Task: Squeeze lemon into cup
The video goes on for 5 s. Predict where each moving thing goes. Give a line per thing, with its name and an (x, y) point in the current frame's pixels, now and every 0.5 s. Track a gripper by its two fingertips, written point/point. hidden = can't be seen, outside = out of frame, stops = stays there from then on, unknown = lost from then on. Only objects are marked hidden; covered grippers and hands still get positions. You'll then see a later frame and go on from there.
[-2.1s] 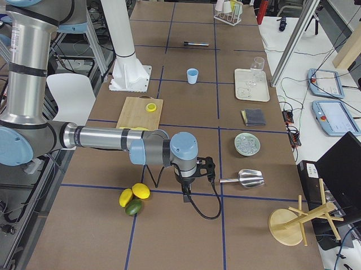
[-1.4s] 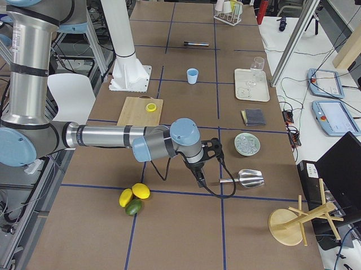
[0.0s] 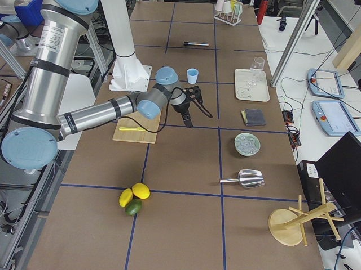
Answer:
robot's right gripper: (187, 113)/(191, 126) (175, 105)/(176, 117) (162, 102)/(162, 113) (157, 98)/(156, 109) (155, 100)/(154, 111) (154, 103)/(154, 113) (153, 103)/(152, 113) (151, 103)/(151, 113) (151, 104)/(151, 112) (152, 105)/(151, 112) (152, 102)/(152, 109)

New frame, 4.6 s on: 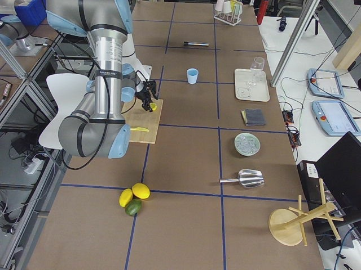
yellow lemon slice: (153, 106) (157, 104) (161, 101) (168, 93) (177, 84) (182, 86) (186, 87) stops
yellow lemon slice: (152, 107) (156, 104) (160, 101) (167, 93) (178, 79) (189, 67) (195, 60) hidden hidden hidden hidden
robot's right gripper: (152, 104)/(152, 111) (152, 101)/(152, 108) (158, 98)/(157, 105) (166, 93)/(165, 101) (178, 75)/(176, 82) (190, 64)/(190, 69) (194, 62)/(193, 66) (193, 60)/(192, 68) (193, 61)/(193, 70) (196, 67)/(198, 76) (203, 78)/(207, 88)

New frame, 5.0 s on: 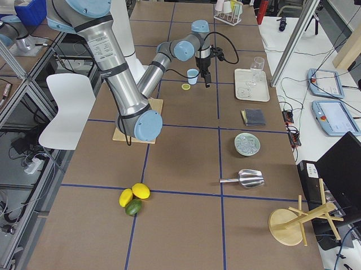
robot's left gripper: outside outside outside outside outside outside (216, 14)/(211, 16) (210, 28)/(209, 32) (206, 35)/(205, 40) (204, 40)/(204, 44) (203, 43)/(202, 47)
robot's right gripper: (203, 79)/(207, 88) (210, 103)/(218, 115) (204, 146)/(211, 162) (190, 178)/(194, 199) (187, 182)/(190, 203) stops

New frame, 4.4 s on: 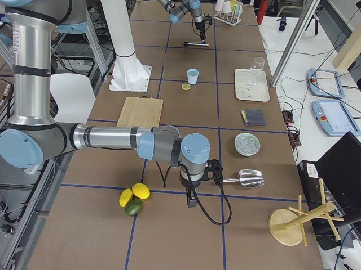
metal muddler with black tip: (196, 44) (196, 44) (196, 44) (196, 44) (202, 43) (208, 42) (212, 41) (210, 42) (206, 49) (203, 56) (202, 61)
robot's left gripper: (204, 40)/(204, 44) (203, 43)/(202, 47) (202, 44)/(202, 47) (202, 44)/(202, 47) (202, 45)/(202, 47) (209, 43)/(209, 45) (221, 39)/(220, 40) (219, 38)/(217, 39) (212, 45)/(210, 46) (210, 54)/(207, 55) (207, 59)/(205, 60)

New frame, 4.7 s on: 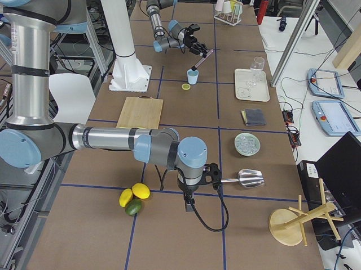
metal muddler with black tip: (202, 60) (201, 63) (200, 66) (199, 68) (199, 56) (205, 48) (211, 39) (213, 33) (208, 36) (203, 40) (199, 42)
robot's left gripper: (209, 57)/(206, 58) (206, 61)/(204, 62) (206, 65)/(204, 67) (206, 65)/(203, 67) (205, 52)/(203, 53) (210, 42)/(207, 43) (221, 40)/(218, 42) (220, 33)/(218, 35) (213, 33)/(213, 35) (208, 37)/(209, 39) (205, 43)/(205, 45)
robot's right gripper: (186, 185)/(188, 206) (185, 185)/(187, 207) (185, 186)/(187, 208) (185, 186)/(187, 208) (185, 186)/(187, 208) (185, 186)/(187, 208) (184, 187)/(186, 209) (184, 187)/(186, 209) (186, 191)/(189, 213) (188, 192)/(191, 214) (189, 192)/(192, 214)

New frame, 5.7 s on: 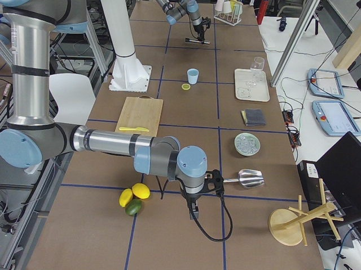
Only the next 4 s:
robot's left gripper: (203, 42)/(203, 44) (203, 42)/(202, 44) (203, 41)/(202, 44) (203, 41)/(202, 44) (206, 35)/(205, 40) (218, 7)/(213, 14) outside outside outside

